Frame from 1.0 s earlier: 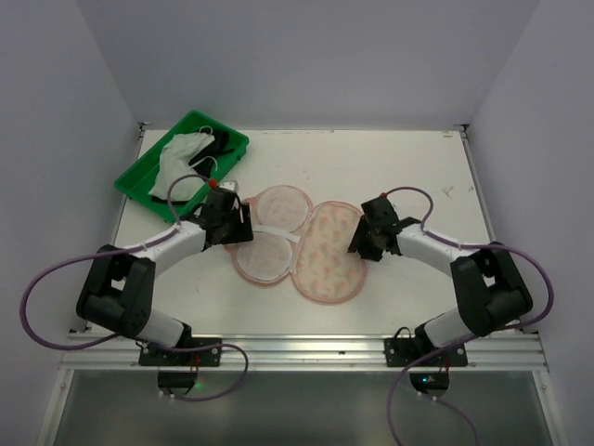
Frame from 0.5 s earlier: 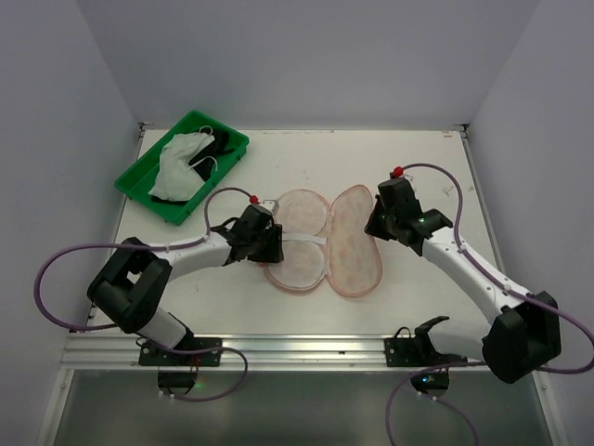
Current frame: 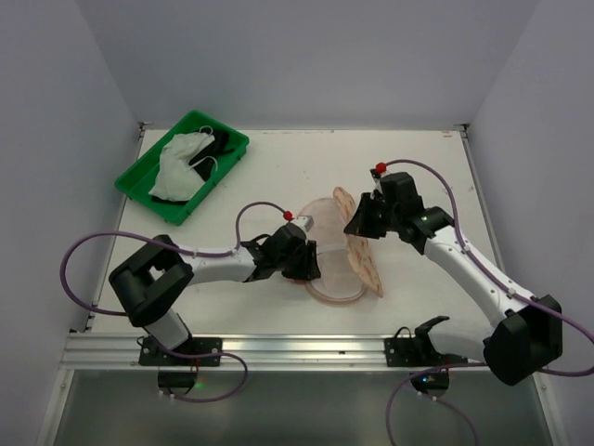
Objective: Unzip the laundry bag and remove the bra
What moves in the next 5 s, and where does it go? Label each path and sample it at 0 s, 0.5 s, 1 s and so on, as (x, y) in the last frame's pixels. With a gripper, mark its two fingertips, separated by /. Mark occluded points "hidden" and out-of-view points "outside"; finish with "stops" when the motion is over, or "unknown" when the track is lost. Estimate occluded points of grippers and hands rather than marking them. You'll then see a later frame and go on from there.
pink floral laundry bag: (340, 247) (335, 253) (331, 254) stops
robot's left gripper: (308, 274)/(320, 275) (304, 277)/(319, 279) (290, 278)/(307, 278) (287, 282)/(295, 281) (294, 281)/(297, 280) stops
robot's right gripper: (346, 230)/(346, 230) (315, 244)/(315, 244) (308, 245)/(309, 245) (298, 245)/(310, 246) (304, 250)/(314, 250) (311, 248)/(311, 248) (301, 245)/(301, 245) (307, 245)/(313, 245) (305, 247)/(312, 247) (309, 250)/(311, 250) (307, 246)/(307, 246)

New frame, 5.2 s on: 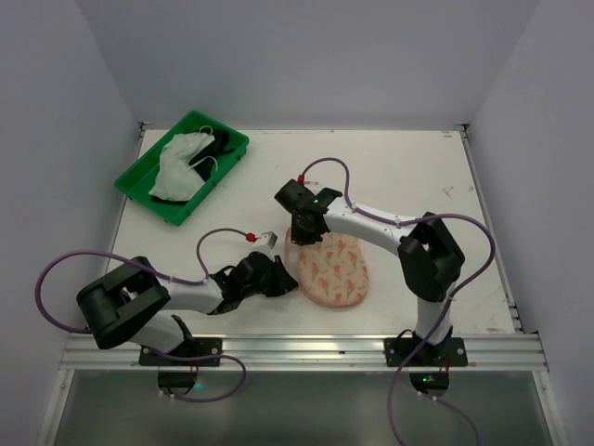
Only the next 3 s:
robot's left gripper: (295, 285)/(297, 285) (287, 285)/(297, 283) (259, 258)/(286, 253) (201, 215)/(232, 207) (146, 247)/(179, 240) (119, 269)/(151, 258) (119, 271)/(152, 258)
robot's right gripper: (301, 242)/(301, 242) (292, 251)/(302, 252) (300, 201)/(331, 206) (408, 191)/(441, 200) (460, 248)/(494, 251) (449, 250)/(483, 252) (448, 249)/(483, 251)

